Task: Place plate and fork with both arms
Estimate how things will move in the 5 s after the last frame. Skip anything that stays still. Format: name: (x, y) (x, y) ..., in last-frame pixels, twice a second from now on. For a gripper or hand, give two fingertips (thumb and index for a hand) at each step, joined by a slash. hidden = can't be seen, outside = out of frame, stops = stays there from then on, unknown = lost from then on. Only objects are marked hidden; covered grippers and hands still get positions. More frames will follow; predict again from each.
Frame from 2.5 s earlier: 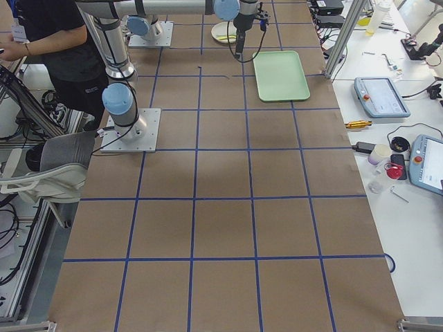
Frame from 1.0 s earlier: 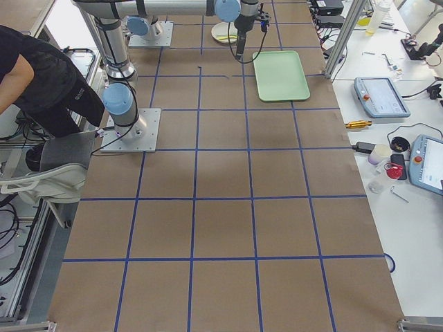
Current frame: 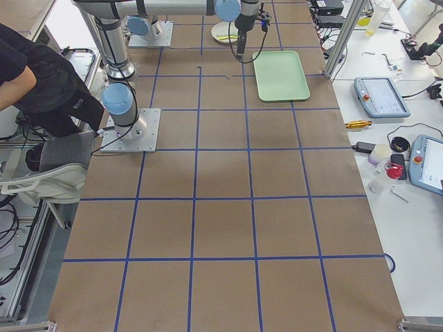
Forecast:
white round plate: (226, 33) (226, 33) (226, 33) (226, 32) (225, 32) (225, 32) (236, 31) (250, 29) (263, 35) (276, 54) (282, 66)
yellow plastic fork: (226, 37) (226, 37) (226, 37) (226, 37) (226, 36) (226, 36) (237, 35) (250, 34) (263, 40) (275, 59) (281, 72)
pale green spoon: (223, 32) (223, 32) (223, 32) (223, 32) (222, 31) (222, 31) (233, 30) (246, 29) (259, 35) (272, 53) (278, 65)
person's hand: outside outside outside outside outside outside outside outside (47, 26)/(49, 32) (48, 35)/(46, 41) (48, 42)/(45, 47)
robot's left gripper: outside/(235, 5) outside/(236, 1) (232, 0)/(235, 7) (226, 14)/(227, 19) (222, 21)/(223, 25) (221, 22)/(221, 25) (225, 18)/(225, 19) (237, 12)/(237, 12) (260, 25)/(260, 25) (273, 46)/(274, 46) (275, 57)/(275, 58)

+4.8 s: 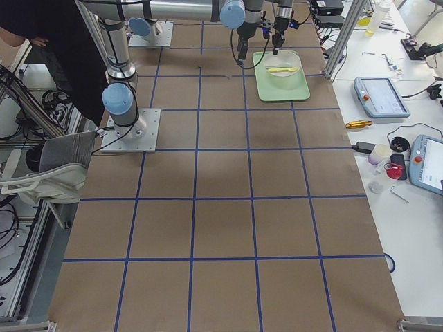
person's hand: (48, 40)/(45, 46) (48, 44)/(45, 49) (49, 47)/(46, 52) (49, 49)/(46, 53) (48, 50)/(46, 55) stops
robot's left gripper: (275, 54)/(275, 54) (274, 60)/(275, 60) (274, 62)/(274, 62) (276, 52)/(277, 55) (268, 21)/(268, 28) (262, 15)/(261, 23) (261, 16)/(260, 25) stops
robot's right gripper: (239, 52)/(239, 64) (240, 51)/(239, 64) (240, 51)/(240, 64) (254, 52)/(254, 65) (277, 60)/(278, 72) (284, 65)/(284, 72) (278, 70)/(279, 76) (276, 74)/(277, 79) (275, 76)/(276, 81) (275, 79)/(275, 81) (278, 73)/(278, 74)

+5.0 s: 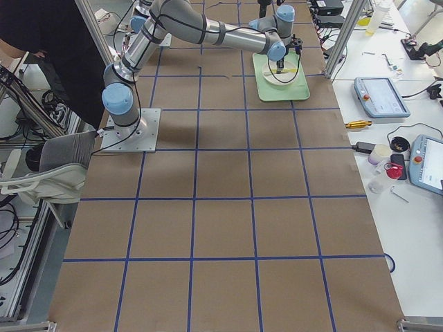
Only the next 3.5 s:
yellow plastic fork: (279, 72) (282, 80) (283, 87) (283, 94) stops
robot's left gripper: (261, 18)/(260, 27) (261, 16)/(261, 24) (261, 15)/(261, 23) (261, 14)/(261, 22) (259, 9)/(259, 17) (250, 2)/(251, 11) outside/(244, 6) outside/(245, 5)
robot's right gripper: (278, 72)/(278, 73) (284, 77)/(284, 78) (277, 87)/(277, 88) (277, 82)/(279, 90) (275, 71)/(278, 83) (258, 55)/(260, 68) (248, 44)/(249, 57) (244, 39)/(246, 52)

